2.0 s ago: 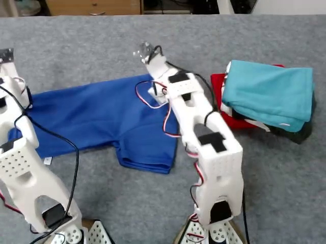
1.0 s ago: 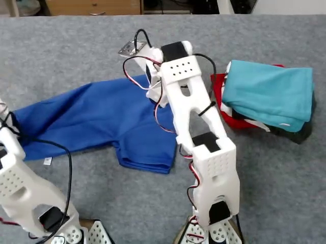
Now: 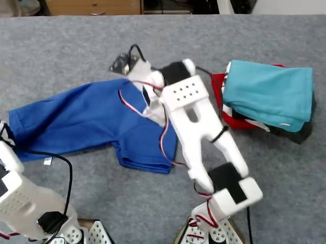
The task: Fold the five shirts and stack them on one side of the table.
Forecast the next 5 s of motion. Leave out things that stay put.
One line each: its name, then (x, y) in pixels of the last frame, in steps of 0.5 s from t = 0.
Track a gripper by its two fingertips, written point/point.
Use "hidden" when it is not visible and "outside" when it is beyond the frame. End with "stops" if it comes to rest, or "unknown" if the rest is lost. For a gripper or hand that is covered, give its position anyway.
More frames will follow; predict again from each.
left gripper: (14, 145)/(9, 147) (12, 148)/(6, 150) (8, 153)/(3, 156) (9, 149)/(5, 152) (15, 130)/(10, 133) (21, 117)/(16, 120) (26, 122)/(21, 124) (21, 114)/(16, 116) (15, 107)/(10, 110) (10, 110)/(5, 114) (9, 113)/(4, 116)
right gripper: (156, 123)/(160, 125) (165, 151)/(169, 152) (160, 168)/(163, 170) (149, 169)/(153, 170) (152, 146)/(156, 148) (154, 128)/(158, 130) (154, 128)/(158, 130) (155, 128)/(159, 129) (159, 123)/(162, 125) (157, 108)/(161, 109) (153, 91)/(157, 92)

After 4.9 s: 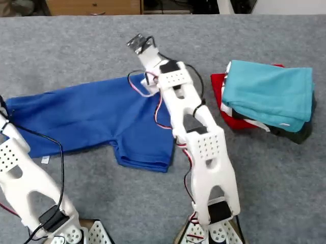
left gripper: (9, 113)/(4, 116) (8, 112)/(3, 115) (17, 105)/(13, 107) (20, 98)/(16, 101) (12, 105)/(7, 108) (13, 119)/(8, 123) (19, 129)/(14, 132) (13, 125)/(8, 129) (10, 126)/(5, 129) (7, 127)/(3, 131) (5, 140)/(1, 143)
right gripper: (152, 93)/(155, 94) (160, 85)/(164, 85) (162, 83)/(166, 83) (165, 84)/(168, 84) (158, 87)/(162, 88) (155, 96)/(158, 97) (166, 104)/(170, 105) (173, 103)/(177, 104) (174, 103)/(178, 104) (173, 103)/(177, 104) (170, 111)/(174, 112)

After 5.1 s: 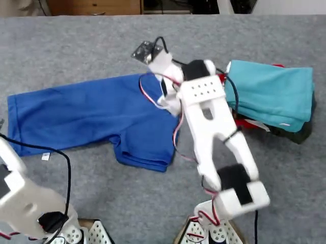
left gripper: (5, 145)/(1, 149) (15, 149)/(11, 153) (20, 153)/(16, 157) stops
right gripper: (169, 115)/(172, 116) (158, 150)/(162, 151) (148, 170)/(150, 173) (147, 163)/(148, 170) (144, 159)/(145, 170) (144, 158)/(145, 170) (143, 161)/(144, 170) (140, 168)/(141, 171) stops

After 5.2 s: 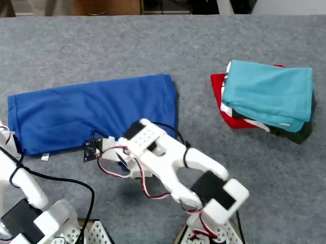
blue shirt: (100, 119) (98, 119) (97, 118) (94, 116) (92, 115) (90, 115) stops
left gripper: (22, 155)/(18, 158) (22, 155)/(18, 158) (22, 155)/(18, 158) (22, 155)/(18, 158) (22, 155)/(18, 158) (22, 155)/(18, 158) (19, 156)/(14, 159) (10, 159)/(6, 163) (30, 143)/(24, 146) (22, 145)/(17, 149) (17, 147)/(12, 151)
right gripper: (138, 170)/(139, 173) (140, 159)/(141, 162) (142, 147)/(143, 150) (139, 133)/(140, 136) (132, 122)/(132, 125) (133, 111)/(134, 116) (145, 107)/(146, 114) (160, 122)/(161, 127) (167, 141)/(169, 145) (166, 134)/(168, 138) (167, 125)/(169, 129)

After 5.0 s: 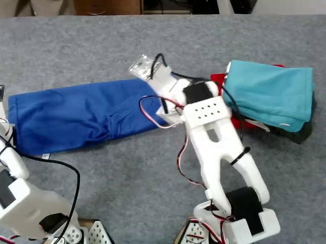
left gripper: (17, 147)/(12, 151) (21, 148)/(16, 151) (25, 149)/(19, 152) (22, 151)/(17, 155) (10, 149)/(5, 153) (7, 145)/(3, 148) (8, 131)/(3, 134) (14, 120)/(9, 124) (13, 118)/(8, 121) (16, 115)/(11, 118) (27, 112)/(22, 115)
right gripper: (167, 125)/(169, 129) (167, 111)/(170, 114) (166, 98)/(169, 101) (160, 90)/(163, 93) (161, 91)/(164, 93) (164, 84)/(167, 87) (164, 83)/(167, 85) (158, 98)/(161, 101) (158, 98)/(161, 101) (163, 99)/(166, 102) (181, 103)/(184, 106)

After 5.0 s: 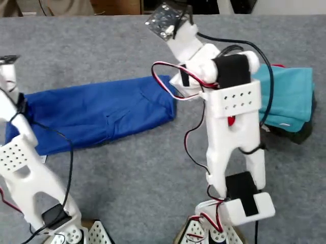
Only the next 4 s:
left gripper: (27, 112)/(22, 115) (38, 105)/(33, 108) (12, 120)/(7, 124) (15, 120)/(10, 124) (10, 125)/(5, 128) (8, 117)/(3, 121) (14, 121)/(9, 125) stops
right gripper: (181, 103)/(184, 106) (193, 105)/(196, 108) (193, 105)/(196, 108) (193, 105)/(196, 108) (193, 105)/(196, 108) (193, 105)/(196, 108) (193, 105)/(196, 108) (189, 108)/(192, 110) (186, 110)/(189, 112)

